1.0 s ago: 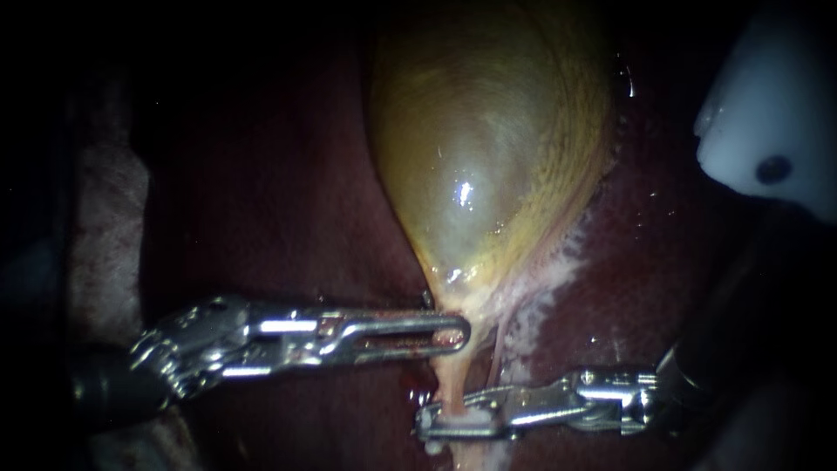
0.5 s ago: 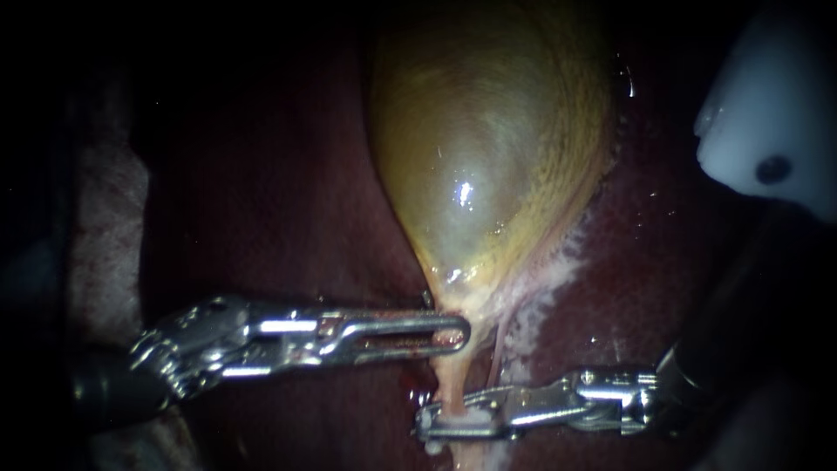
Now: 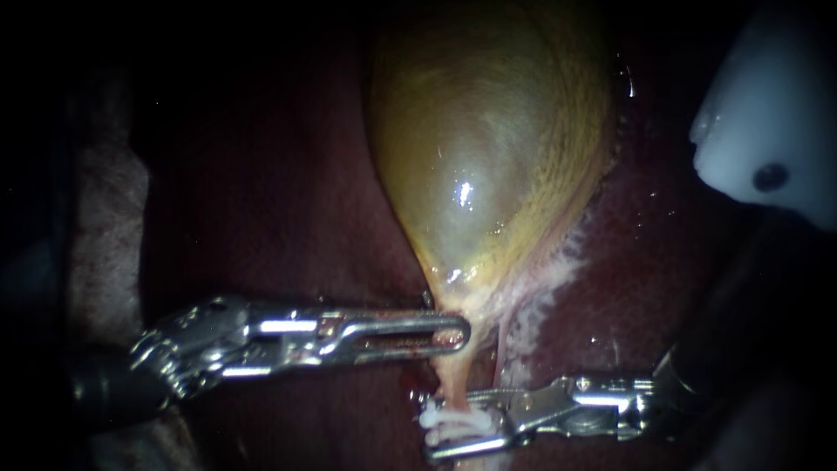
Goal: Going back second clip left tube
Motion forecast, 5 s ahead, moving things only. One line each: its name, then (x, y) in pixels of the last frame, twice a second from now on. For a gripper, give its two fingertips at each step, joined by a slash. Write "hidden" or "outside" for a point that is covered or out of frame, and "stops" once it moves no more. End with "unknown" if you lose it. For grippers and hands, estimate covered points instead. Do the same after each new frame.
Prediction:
left gripper: (467, 330)/(466, 339) (467, 330)/(466, 339) (467, 330)/(466, 339) (467, 330)/(466, 339) (467, 330)/(466, 339) (467, 330)/(466, 339) (467, 330)/(466, 339) (467, 330)/(466, 339) (467, 330)/(466, 339) (471, 326)/(470, 335) (487, 317)/(485, 326)
right gripper: (424, 399)/(429, 453) (428, 397)/(434, 453) (433, 395)/(439, 451) (429, 393)/(437, 449) (422, 393)/(432, 448) (415, 392)/(426, 447) (460, 372)/(470, 432) (505, 352)/(513, 416) (548, 318)/(551, 386) (566, 304)/(568, 374) (565, 303)/(567, 373)

